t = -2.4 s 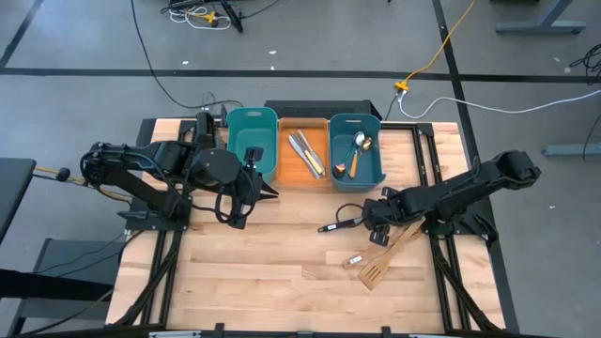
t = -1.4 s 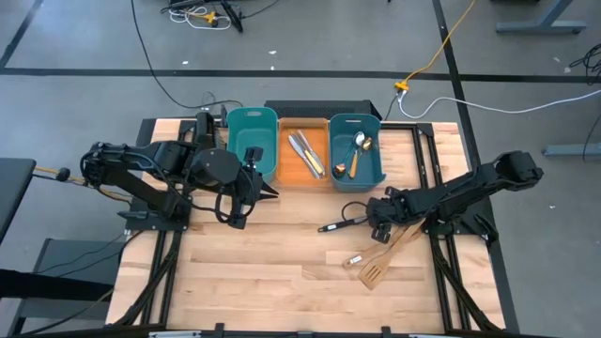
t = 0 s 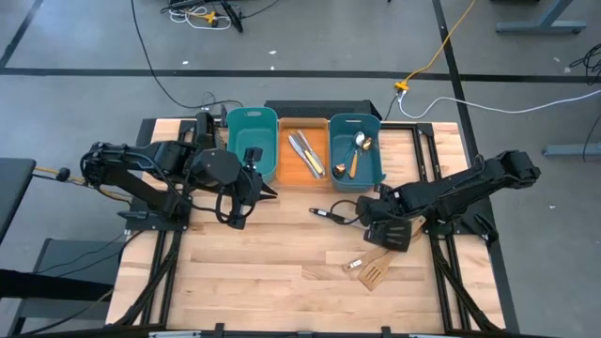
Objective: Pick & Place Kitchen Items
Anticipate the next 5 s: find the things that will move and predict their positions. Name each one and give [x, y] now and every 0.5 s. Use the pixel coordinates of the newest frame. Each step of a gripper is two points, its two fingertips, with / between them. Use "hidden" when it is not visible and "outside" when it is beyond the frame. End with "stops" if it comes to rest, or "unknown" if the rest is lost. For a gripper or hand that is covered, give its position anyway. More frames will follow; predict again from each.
black slotted turner: [364, 227] [364, 227] [363, 229] [363, 231] [364, 221] [358, 207] [341, 187] [326, 179] [311, 188] [307, 184] [304, 183]
robot's left gripper: [277, 194]/[276, 197] [277, 194]/[276, 197] [277, 194]/[276, 197] [277, 194]/[276, 197] [277, 194]/[276, 197] [276, 195]/[275, 197] [283, 192]/[283, 195] [291, 186]/[290, 193] [302, 167]/[301, 189] [309, 178]/[305, 200] [314, 184]/[313, 191]
robot's right gripper: [365, 216]/[365, 216] [363, 229]/[365, 223] [355, 233]/[357, 223] [356, 229]/[358, 224] [354, 221]/[355, 217] [348, 214]/[350, 209] [335, 180]/[336, 175] [319, 180]/[320, 174] [308, 188]/[308, 182] stops

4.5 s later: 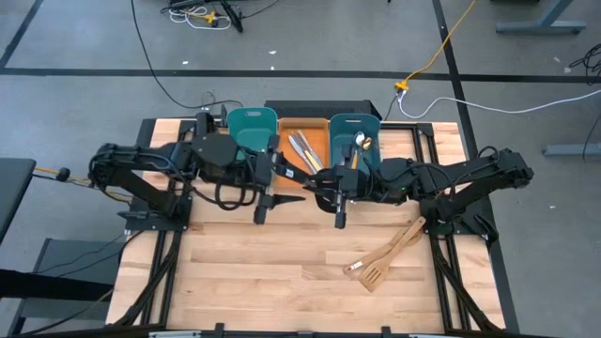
black slotted turner: [307, 184] [304, 183] [286, 179] [255, 161] [235, 146] [238, 141] [240, 135] [246, 135] [252, 136] [259, 137] [262, 137]
robot's left gripper: [309, 178]/[305, 200] [314, 184]/[313, 191] [303, 178]/[303, 185] [276, 151]/[277, 157] [253, 124]/[256, 129] [249, 117]/[252, 120] [252, 120]/[255, 123] [254, 121]/[257, 124] [257, 125]/[259, 127] [257, 126]/[263, 131] [259, 122]/[266, 129]
robot's right gripper: [304, 184]/[305, 177] [303, 186]/[304, 180] [305, 184]/[308, 171] [314, 185]/[317, 175] [319, 189]/[321, 182] [319, 189]/[321, 182] [319, 191]/[321, 184] [319, 193]/[321, 186] [319, 197]/[320, 190] stops

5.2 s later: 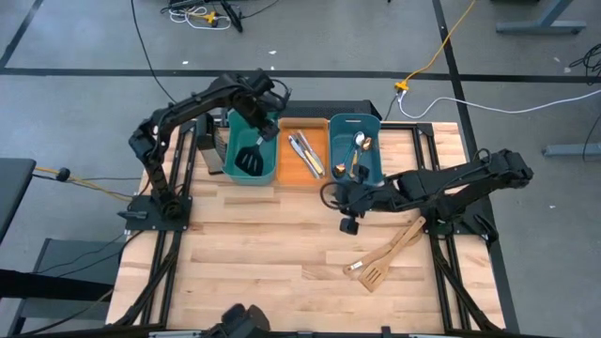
wooden slotted spatula: [391, 254] [391, 254] [391, 254] [391, 256] [392, 259] [392, 261] [385, 263] [375, 268] stops
robot's left gripper: [267, 129]/[272, 136] [292, 158]/[293, 165] [299, 193]/[297, 203] [303, 212]/[301, 223] [305, 219]/[302, 230] stops
robot's right gripper: [330, 201]/[331, 195] [356, 231]/[357, 225] [384, 247]/[386, 242] [411, 242]/[412, 236] [412, 244]/[413, 236] [402, 244]/[402, 233] [393, 245]/[393, 233] [379, 251]/[382, 240] [372, 248]/[377, 238] stops

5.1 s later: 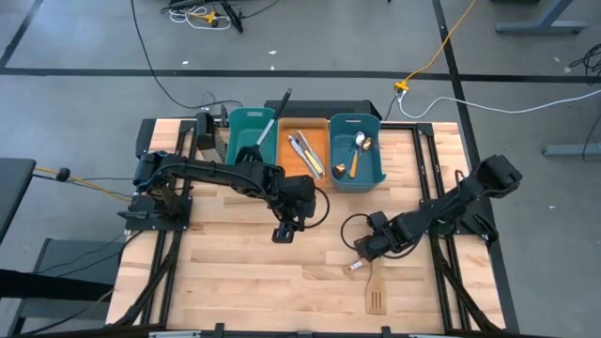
wooden slotted spatula: [375, 270] [385, 268] [379, 261] [364, 248] [358, 231] [356, 214] [354, 197] [353, 197] [352, 197] [351, 199] [337, 184]
robot's left gripper: [304, 219]/[302, 231] [305, 219]/[302, 231] [305, 219]/[302, 231] [316, 218]/[313, 230] [328, 186]/[326, 198] [335, 180]/[331, 193] [341, 182]/[336, 196] [351, 189]/[348, 201] [356, 196]/[352, 208] [354, 200]/[352, 206] [347, 192]/[346, 198]
robot's right gripper: [368, 245]/[378, 242] [370, 245]/[376, 242] [360, 243]/[365, 240] [346, 231]/[347, 226] [348, 221]/[348, 215] [358, 200]/[359, 192] [355, 190]/[356, 182] [353, 189]/[354, 181] stops

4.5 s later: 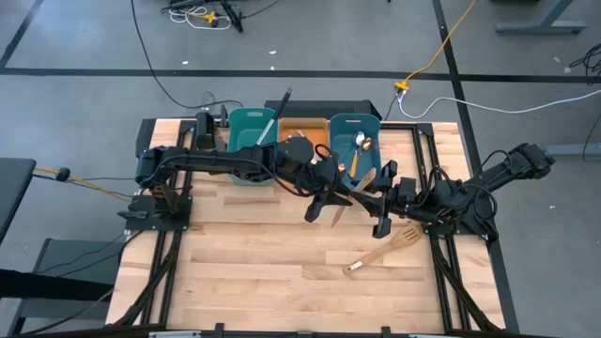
wooden slotted spatula: [351, 199] [337, 184] [311, 165] [283, 141] [264, 135] [249, 131] [245, 127] [247, 128] [250, 130] [251, 133] [254, 141]
robot's left gripper: [354, 200]/[352, 206] [347, 192]/[346, 198] [314, 168]/[313, 174] [282, 141]/[284, 147] [268, 133]/[270, 138] [249, 127]/[253, 130] [245, 121]/[249, 123] [246, 122]/[251, 124] [250, 127]/[255, 129] stops

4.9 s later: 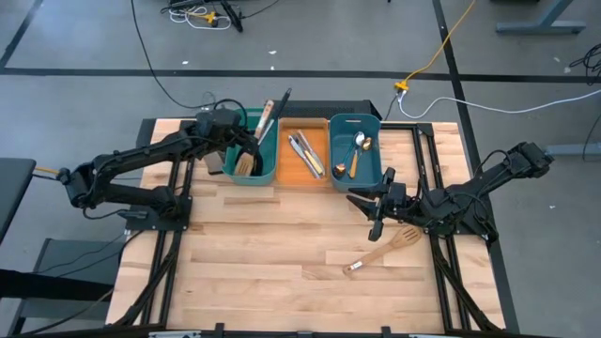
wooden slotted spoon: [385, 249] [385, 249] [385, 249] [385, 249] [385, 249] [385, 249] [385, 249] [386, 249] [385, 248] [382, 245] [373, 241]
robot's left gripper: [249, 128]/[256, 132] [253, 132]/[259, 137] [255, 134]/[262, 139] stops
robot's right gripper: [347, 196]/[349, 190] [344, 213]/[345, 206] [340, 257]/[339, 250] [356, 261]/[355, 255] [381, 254]/[381, 247] [392, 253]/[392, 247] [387, 255]/[386, 247] [386, 257]/[384, 246] [385, 254]/[384, 246] [385, 249]/[385, 245] [377, 245]/[377, 240]

